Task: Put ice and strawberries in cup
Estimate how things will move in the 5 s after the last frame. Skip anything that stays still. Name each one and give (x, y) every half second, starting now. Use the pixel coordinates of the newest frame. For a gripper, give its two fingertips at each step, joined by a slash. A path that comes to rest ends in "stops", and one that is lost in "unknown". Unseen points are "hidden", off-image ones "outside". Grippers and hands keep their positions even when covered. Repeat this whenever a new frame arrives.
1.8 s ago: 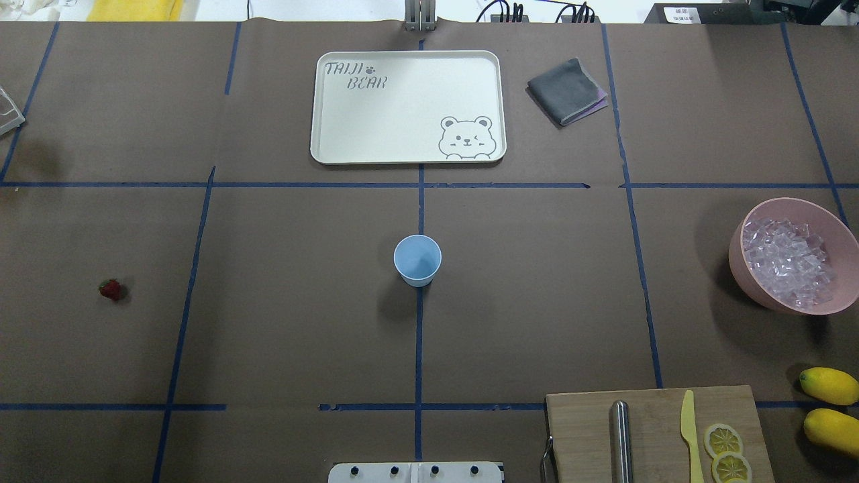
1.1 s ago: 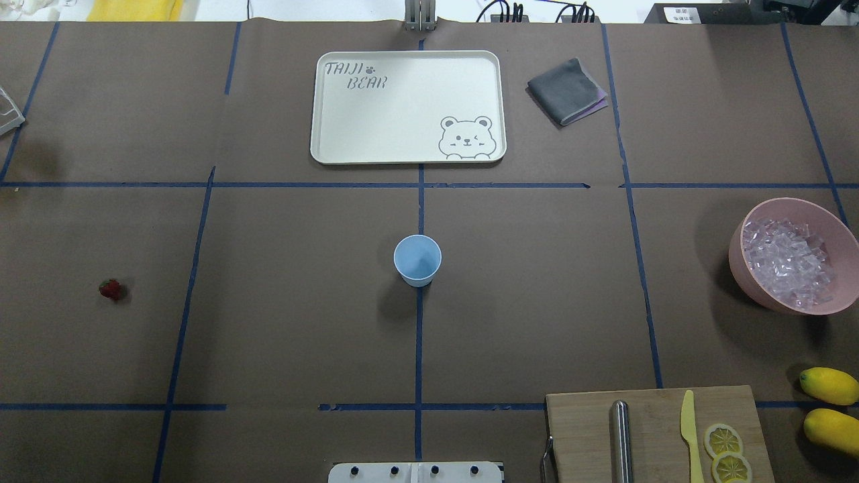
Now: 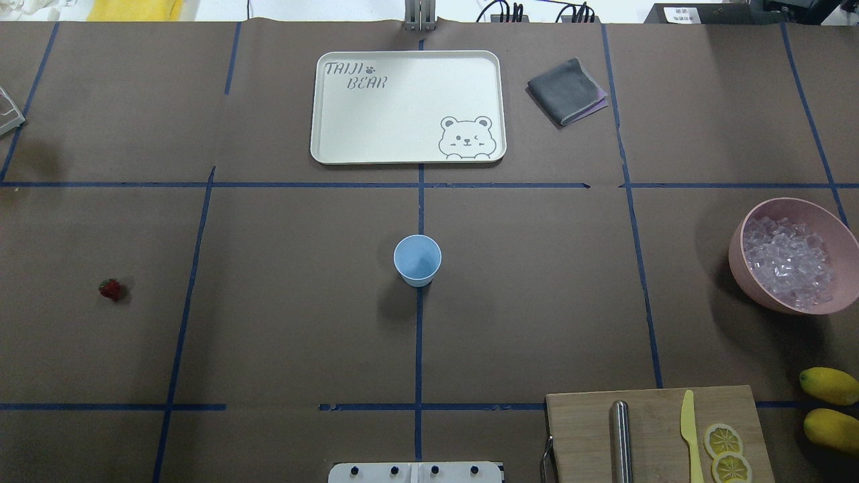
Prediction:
clear ice cube: (787, 254) (787, 254) (787, 254) (787, 254) (796, 247) (809, 236) (823, 225) (827, 218) (799, 215) (738, 208) (644, 207)
robot gripper: outside (825, 223)/(846, 223) (807, 232)/(828, 232) (784, 244)/(805, 244) (787, 241)/(806, 241) (802, 231)/(817, 231) (817, 221)/(828, 221) (821, 214)/(831, 214) (793, 211)/(804, 211) (731, 206)/(745, 205) (635, 207)/(653, 205)

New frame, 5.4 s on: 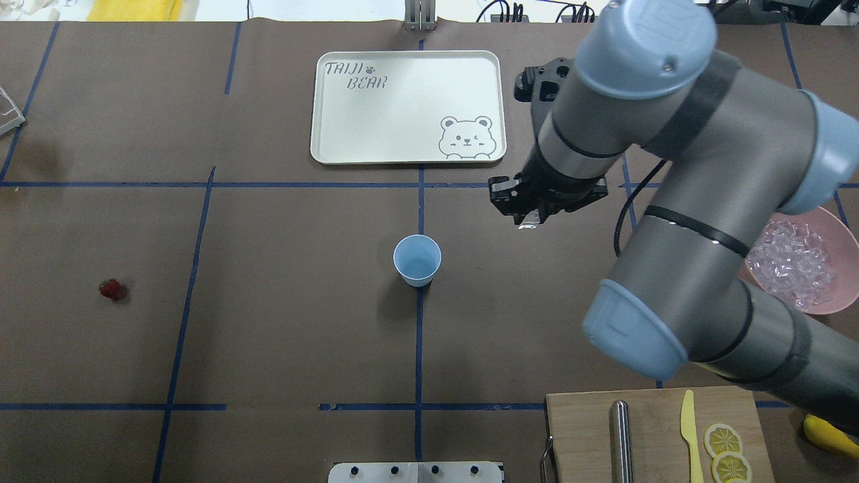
clear ice cube: (529, 221) (462, 237) (417, 251) (415, 262) (412, 268) stops
robot gripper: (518, 220)/(541, 219) (451, 236)/(473, 236) (407, 250)/(428, 250) (401, 253)/(432, 253) (403, 244)/(446, 244) (444, 228)/(487, 227) (547, 217)/(583, 215) (657, 217)/(686, 215) (756, 227)/(781, 226) (788, 243)/(810, 241) (778, 246)/(801, 245)

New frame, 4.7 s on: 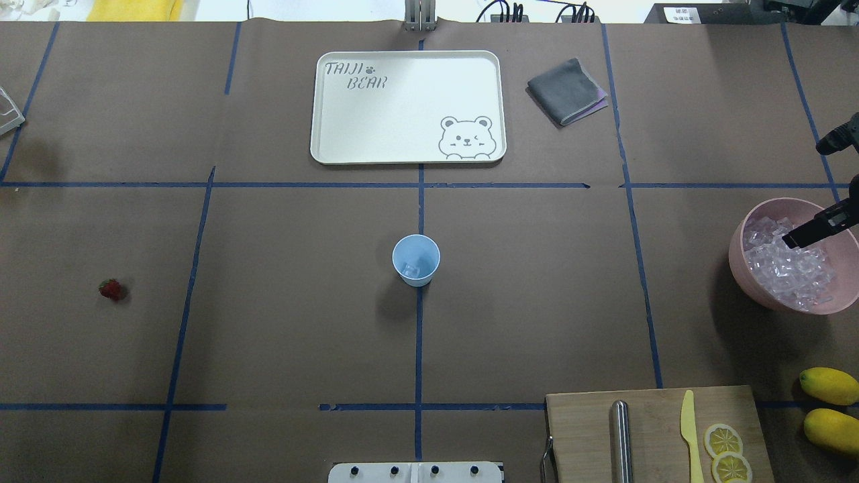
clear ice cube: (777, 282) (777, 282) (777, 282) (777, 282) (777, 282) (778, 280) (779, 277) (795, 258) (823, 223) (775, 193) (657, 201)
robot gripper: (787, 243)/(809, 241) (771, 251)/(794, 249) (763, 265)/(785, 263) (766, 273)/(788, 272) (767, 280)/(788, 278) (768, 278)/(786, 278) (771, 271)/(786, 274) (787, 253)/(802, 257) (814, 219)/(830, 221) (766, 190)/(783, 190) (647, 198)/(666, 198)

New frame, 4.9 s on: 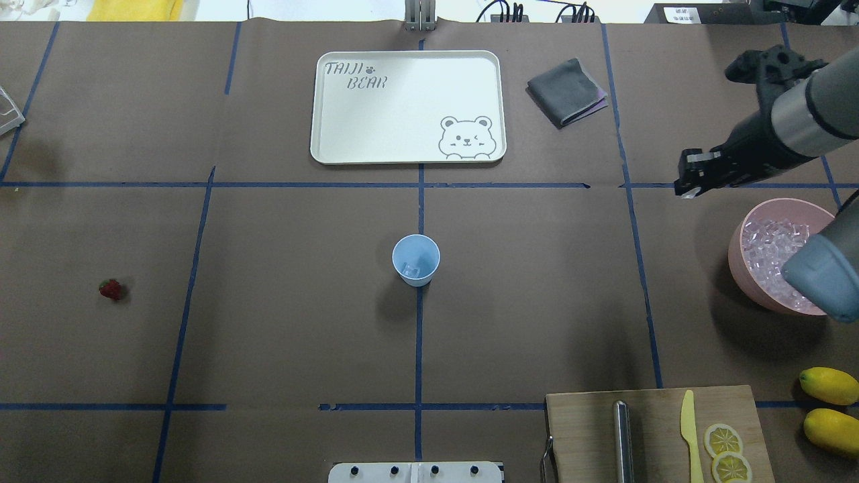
clear ice cube: (689, 193) (571, 221) (493, 241) (432, 256) (417, 255) (420, 261) stops
robot gripper: (679, 190)/(698, 190) (562, 219)/(582, 218) (484, 241)/(504, 239) (423, 256)/(443, 255) (408, 254)/(428, 254) (404, 254)/(432, 254) (398, 250)/(438, 250) (446, 238)/(488, 238) (529, 222)/(565, 220) (610, 215)/(642, 213) (690, 224)/(718, 223)

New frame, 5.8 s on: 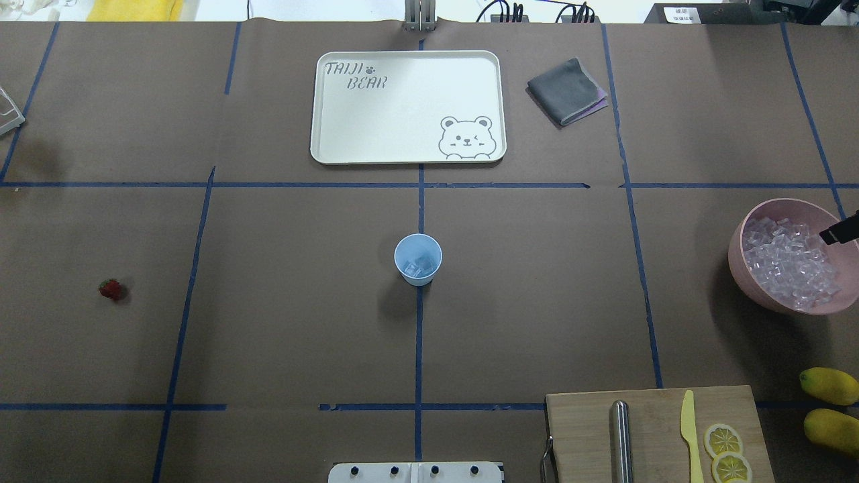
clear ice cube: (803, 274) (803, 274) (803, 274) (803, 274) (803, 274) (803, 274) (803, 274) (802, 272) (815, 257) (788, 215) (708, 185)
robot gripper: (824, 239)/(844, 239) (812, 243)/(832, 243) (798, 252)/(818, 252) (791, 259)/(812, 259) (787, 265)/(808, 266) (788, 268)/(809, 270) (798, 266)/(812, 268) (796, 263)/(811, 266) (810, 249)/(823, 252) (781, 209)/(795, 208) (701, 179)/(716, 176)

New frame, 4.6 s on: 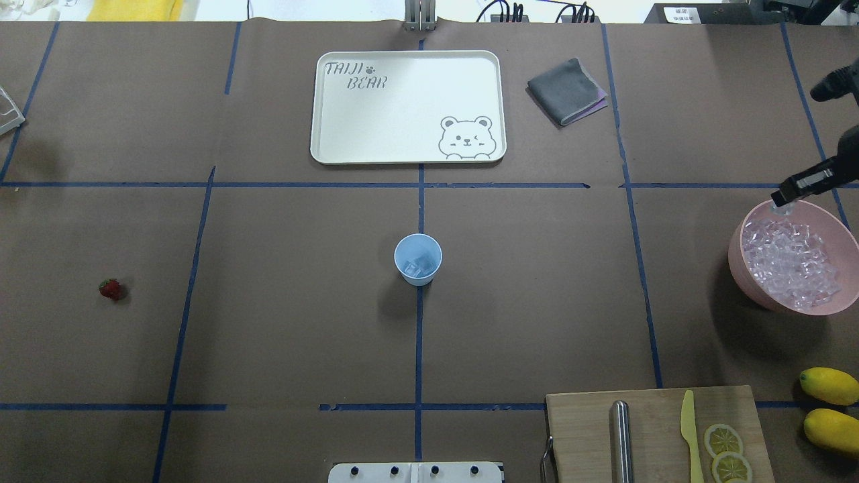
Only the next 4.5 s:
clear ice cube: (782, 208) (688, 187) (582, 200) (491, 214) (430, 237) (418, 250) (417, 256) stops
robot gripper: (776, 201)/(789, 200) (682, 180)/(697, 178) (574, 193)/(591, 190) (483, 207)/(502, 206) (420, 231)/(441, 231) (409, 244)/(429, 244) (403, 245)/(432, 245) (396, 243)/(438, 243) (413, 227)/(459, 226) (428, 215)/(475, 213)

